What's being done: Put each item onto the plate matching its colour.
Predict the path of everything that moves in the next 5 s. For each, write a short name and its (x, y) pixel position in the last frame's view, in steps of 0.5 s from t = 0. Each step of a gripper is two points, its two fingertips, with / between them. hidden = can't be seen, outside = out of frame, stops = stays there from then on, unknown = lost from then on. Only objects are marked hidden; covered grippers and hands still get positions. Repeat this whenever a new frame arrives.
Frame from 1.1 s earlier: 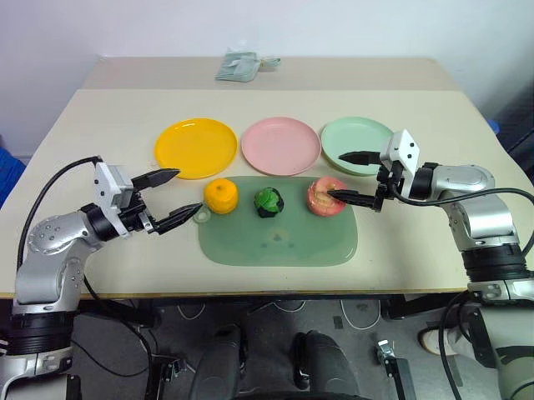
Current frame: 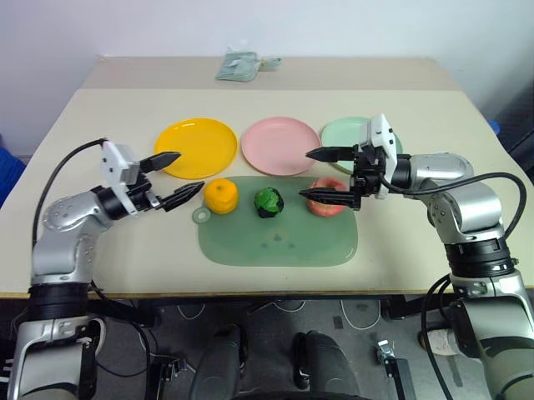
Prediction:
orange fruit: (221, 196) (221, 196) (206, 174) (171, 134) (165, 141) (200, 137) (205, 137) (209, 137) stops
green and black toy cabbage: (269, 202) (269, 202) (269, 202) (269, 202) (268, 202) (265, 202) (264, 202) (263, 202) (261, 203) (256, 204) (253, 206)
left gripper: (181, 154)/(204, 182) (210, 169)/(227, 195) (203, 160)/(224, 184) (168, 124)/(193, 134) (151, 126)/(181, 132) (162, 110)/(193, 130) (168, 153)/(189, 182) (174, 197)/(186, 234) (173, 193)/(188, 228) (171, 176)/(189, 211) (175, 183)/(191, 219)
right gripper: (305, 155)/(298, 193) (299, 165)/(292, 204) (301, 144)/(287, 179) (308, 107)/(283, 135) (298, 115)/(274, 145) (290, 129)/(269, 160) (273, 151)/(256, 184) (257, 173)/(243, 208) (263, 179)/(249, 209) (260, 150)/(245, 177) (254, 191)/(243, 217)

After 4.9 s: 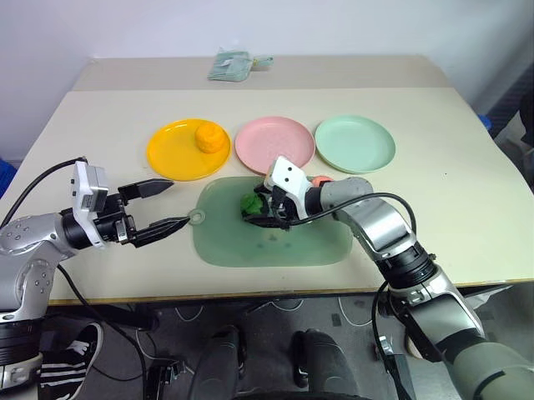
green and black toy cabbage: (254, 206) (252, 205) (265, 141) (329, 132) hidden hidden hidden hidden (350, 153) stops
pinkish-red apple: (321, 196) (321, 196) (321, 196) (318, 194) (318, 194) (320, 195) (307, 168) (290, 134) (270, 142) (264, 143) (264, 143)
left gripper: (174, 182)/(190, 218) (176, 185)/(192, 221) (176, 176)/(195, 212) (181, 164)/(205, 194) (188, 177)/(207, 209) (197, 203)/(207, 242) (197, 196)/(212, 232) (197, 186)/(217, 218) (210, 180)/(230, 210) (197, 182)/(215, 212) (199, 184)/(214, 214)
right gripper: (254, 190)/(243, 218) (254, 193)/(246, 214) (270, 134)/(253, 148) (328, 121)/(313, 136) (332, 140)/(314, 155) (309, 168)/(295, 197) (301, 143)/(285, 166) (291, 109)/(270, 126) (281, 116)/(255, 132) (314, 137)/(293, 164) (323, 183)/(312, 220)

